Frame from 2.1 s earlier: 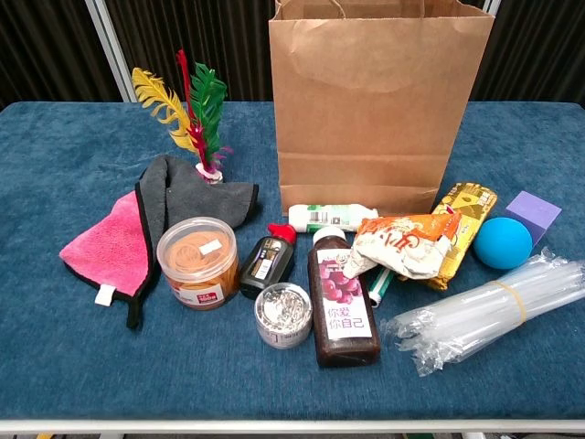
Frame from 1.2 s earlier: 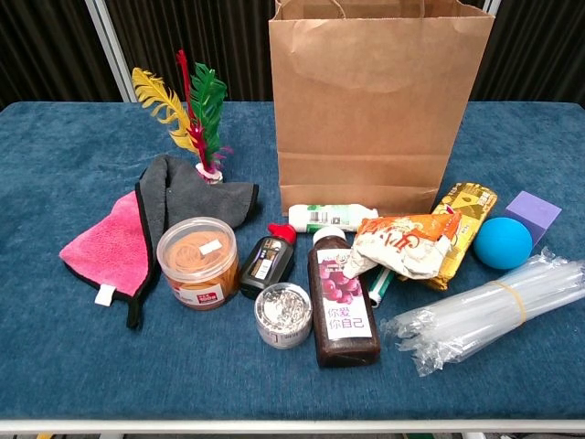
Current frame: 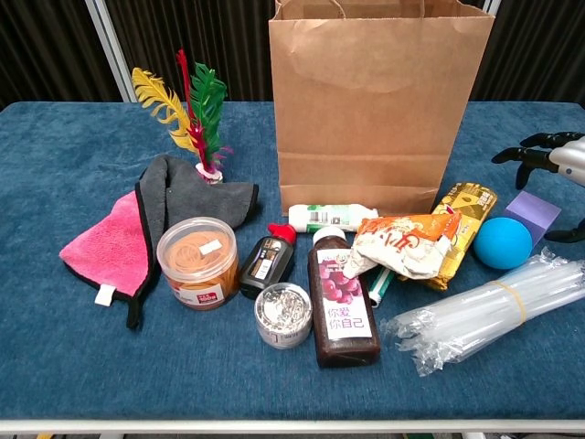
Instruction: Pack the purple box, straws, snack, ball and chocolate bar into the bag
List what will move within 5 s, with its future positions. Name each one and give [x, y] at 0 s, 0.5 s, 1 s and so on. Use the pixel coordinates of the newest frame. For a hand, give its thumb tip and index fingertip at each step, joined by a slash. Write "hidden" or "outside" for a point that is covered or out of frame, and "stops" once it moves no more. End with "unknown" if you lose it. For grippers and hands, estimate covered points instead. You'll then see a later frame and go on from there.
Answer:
purple box: [530, 219] [525, 216] [536, 194] [561, 128] hidden hidden hidden hidden hidden hidden hidden
right robot hand: [547, 236]/[519, 187] [536, 235]/[516, 192] [548, 210]/[531, 167] [580, 148]/[557, 93] outside outside outside outside [577, 357]/[497, 277] [544, 347]/[475, 276] [522, 339]/[474, 285]

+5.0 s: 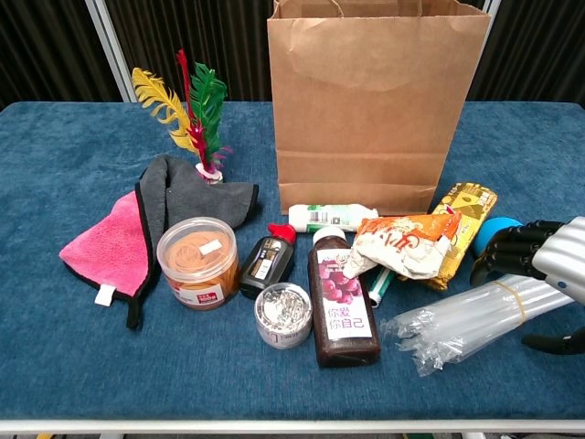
bundle of clear wrapped straws: [488, 310] [498, 302] [528, 227] hidden hidden [370, 2] [325, 50] [316, 66] stops
orange and white snack packet: [402, 245] [402, 245] [402, 245] [402, 245] [402, 245] [402, 245] [402, 245] [402, 245] [402, 245] [399, 242] [389, 234]
right robot hand: [524, 340]/[474, 284] [504, 324]/[475, 286] [533, 255]/[508, 203] outside outside outside outside outside [479, 185]/[426, 90] [454, 262]/[408, 195] [415, 251]/[389, 213]

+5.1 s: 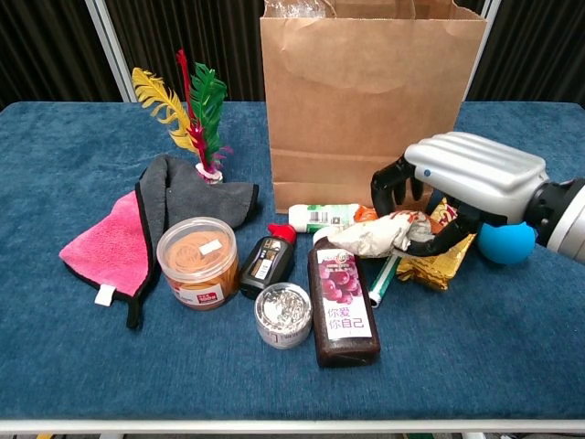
right robot hand: [405, 248]/[384, 218] outside outside outside outside outside [563, 230]/[576, 149] [538, 245]/[548, 170] [504, 258]/[512, 187] [492, 260]/[498, 192] [485, 252]/[490, 197]

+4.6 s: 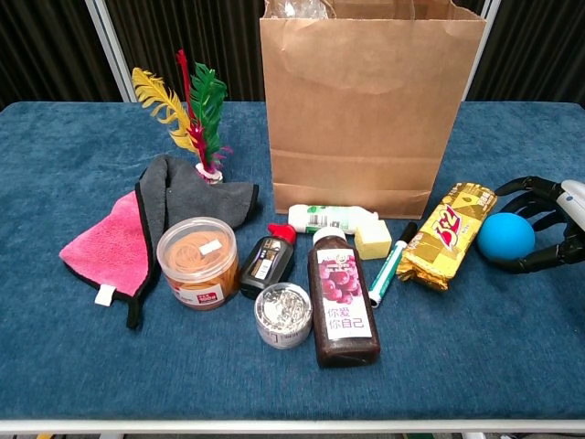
blue ball: [505, 238] [505, 238] [515, 212] [529, 169] hidden hidden hidden hidden hidden hidden hidden
right robot hand: [490, 261]/[496, 193] [484, 250]/[488, 198] [493, 227]/[498, 179] [506, 187]/[511, 140] outside outside outside [556, 123]/[521, 26] [541, 193]/[483, 112] [501, 251]/[433, 187] [469, 267]/[407, 208]

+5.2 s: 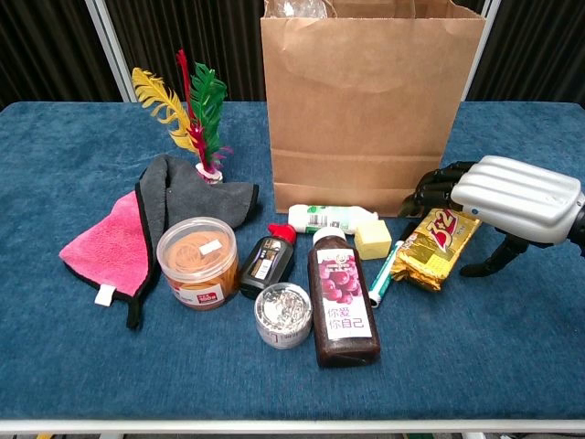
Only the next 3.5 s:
gold-wrapped chocolate bar: [442, 237] [452, 242] [471, 186] [512, 59] hidden [358, 2] [354, 16] hidden
right robot hand: [462, 272]/[401, 215] [461, 269]/[421, 229] [486, 215]/[443, 164] [541, 102]/[484, 23] outside outside outside outside

